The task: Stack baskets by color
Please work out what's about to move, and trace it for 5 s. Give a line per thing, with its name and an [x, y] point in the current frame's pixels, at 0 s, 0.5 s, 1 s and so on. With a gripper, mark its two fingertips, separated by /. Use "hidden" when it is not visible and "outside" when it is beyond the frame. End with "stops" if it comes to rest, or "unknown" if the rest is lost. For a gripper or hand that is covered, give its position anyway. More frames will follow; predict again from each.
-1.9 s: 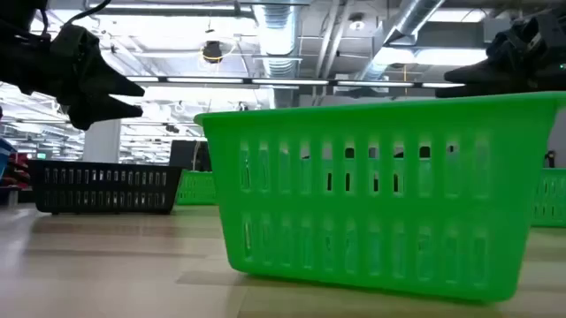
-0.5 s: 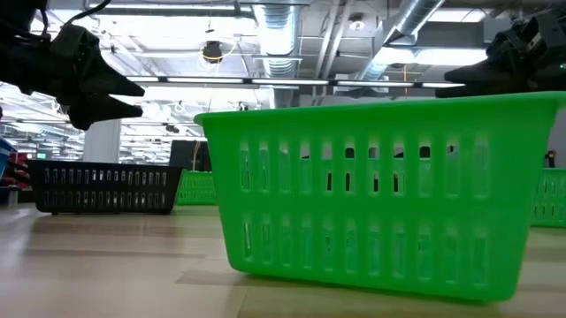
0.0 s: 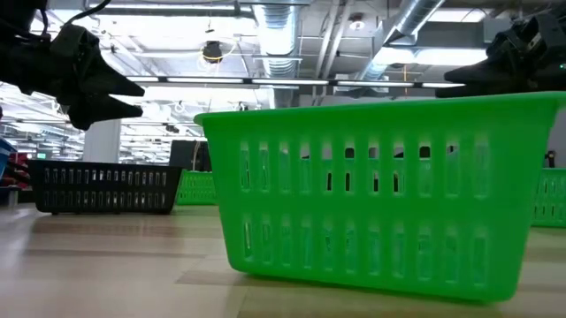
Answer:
robot's left gripper: [142, 115]/[144, 98] [142, 115]/[146, 92] [140, 118]/[149, 92] [142, 109]/[151, 82] [142, 108]/[151, 78] [150, 74]/[151, 40] [145, 28]/outside outside [135, 43]/[152, 15] [128, 74]/[147, 51] [158, 75]/[173, 50]
robot's right gripper: [444, 83]/[436, 99] [444, 83]/[436, 99] [444, 82]/[436, 99] [442, 74]/[438, 100] [438, 77]/[435, 102] [437, 74]/[435, 98] [439, 40]/[437, 66] [411, 34]/[418, 55] [399, 96]/[414, 107] [364, 139]/[377, 150] [338, 141]/[349, 151]

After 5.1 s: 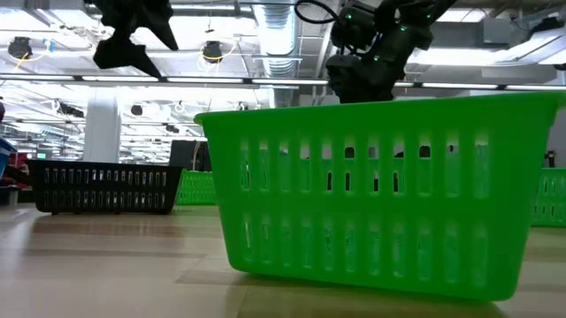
robot's left gripper: [161, 78]/[176, 54] [168, 89]/[184, 67] [172, 84]/[188, 61] [207, 77]/[222, 58] [191, 91]/[200, 61] stops
robot's right gripper: [335, 136]/[345, 145] [338, 129]/[348, 137] [345, 142]/[355, 148] [338, 168]/[348, 172] [338, 178]/[347, 181] [344, 185]/[345, 185] [337, 161]/[337, 161] [373, 97]/[373, 97] [427, 125]/[428, 126] [421, 147]/[422, 148] [424, 153]/[425, 154]

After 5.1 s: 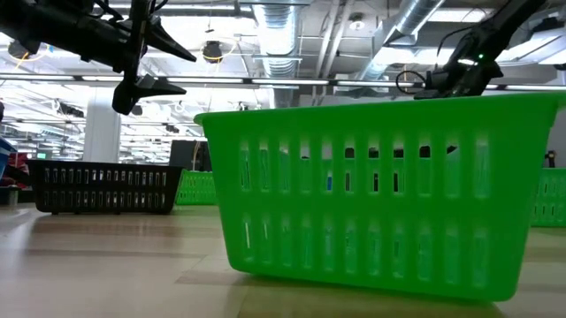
black slotted basket: [104, 186] [104, 186] [104, 186] [104, 186] [104, 186] [104, 186] [104, 186] [106, 187] [147, 174] [211, 144] [270, 105]
robot's left gripper: [187, 91]/[197, 62] [187, 91]/[197, 62] [184, 96]/[192, 65] [146, 121]/[160, 99] [146, 122]/[161, 101] [144, 123]/[158, 101] [110, 159]/[118, 150] [95, 192]/[100, 191] [127, 180]/[128, 180] [190, 144]/[190, 144] [244, 104]/[244, 104]
robot's right gripper: [425, 152]/[426, 153] [429, 163]/[430, 164] [423, 152]/[433, 160] [434, 154]/[444, 155] [433, 174]/[441, 174] [414, 147]/[422, 148] [409, 134]/[415, 136] [408, 133]/[414, 135] [407, 128]/[413, 132] [354, 98]/[365, 111] [320, 68]/[333, 86]

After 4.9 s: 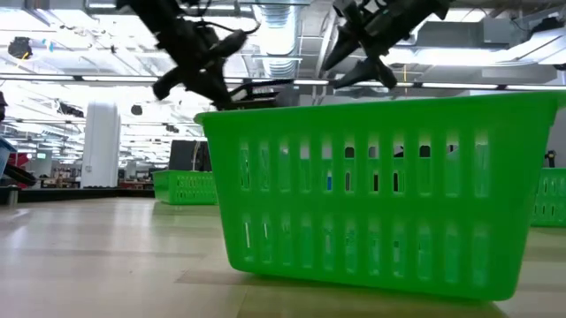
black slotted basket: [261, 110] [307, 89] [323, 75] [360, 96] [401, 115] hidden hidden hidden hidden hidden hidden
robot's left gripper: [232, 106]/[232, 106] [286, 86]/[286, 86] [299, 75]/[300, 75] [291, 67]/[311, 52] [252, 23]/[270, 9] [248, 28]/[266, 14] [249, 28]/[268, 13] [249, 28]/[267, 14] [228, 57]/[242, 41] [214, 66]/[229, 52] [218, 65]/[233, 51]
robot's right gripper: [321, 70]/[334, 87] [325, 77]/[338, 92] [337, 90]/[338, 90] [364, 112]/[364, 112] [418, 132]/[418, 132] [427, 149]/[429, 151] [424, 148]/[437, 156] [421, 144]/[441, 155] [433, 133]/[450, 147] [478, 96]/[498, 110] [544, 137]/outside

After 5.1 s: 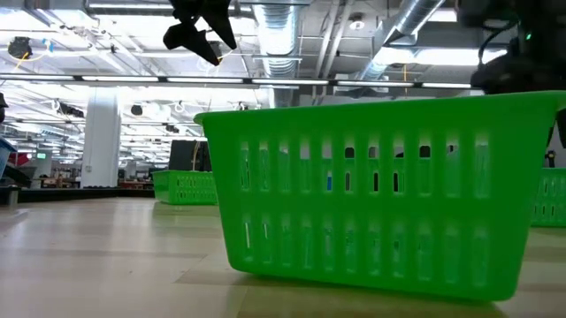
green slotted basket: [550, 198] hidden hidden hidden hidden hidden [218, 160] [222, 162] [226, 165] stops
green slotted basket: [200, 187] [200, 187] [200, 187] [200, 187] [205, 188] [210, 188] [215, 188] [220, 188] [225, 188] stops
robot's left gripper: [218, 65]/[233, 51] [218, 65]/[233, 51] [213, 68]/[229, 56] [194, 64]/[212, 51] [177, 37]/[196, 22] [173, 34]/[192, 17] [172, 34]/[191, 19] stops
robot's right gripper: [545, 147]/outside [533, 187]/outside [531, 193]/[533, 193] [379, 130]/[379, 131] [266, 115]/[267, 116] [218, 123]/[219, 124] [230, 153]/[231, 154] [239, 159]/[243, 161] [244, 145]/[256, 151] [235, 129]/[245, 135] [242, 152]/[253, 156]

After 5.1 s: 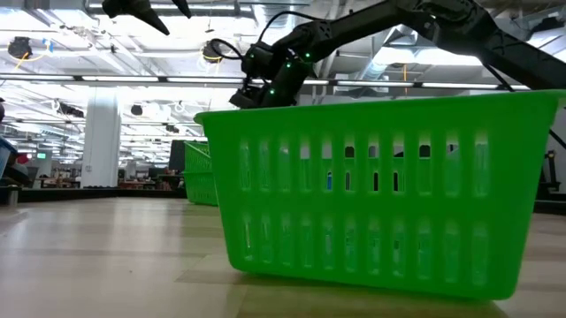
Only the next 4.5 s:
green slotted basket: [227, 165] [232, 167] [239, 169] [246, 171] hidden hidden hidden hidden [232, 183] [232, 183]
green slotted basket: [226, 188] [231, 188] [240, 188] [249, 188] [252, 188] [253, 188] [253, 188] [245, 188] [233, 188] [233, 188]
robot's right gripper: [242, 152]/[252, 156] [244, 160]/[249, 162] [251, 156]/[251, 156] [262, 153]/[263, 153] [262, 153]/[269, 156] [278, 152]/[284, 157] [297, 134]/[300, 138] [278, 185]/[282, 186] [275, 140]/[281, 142] [412, 59]/[413, 66]

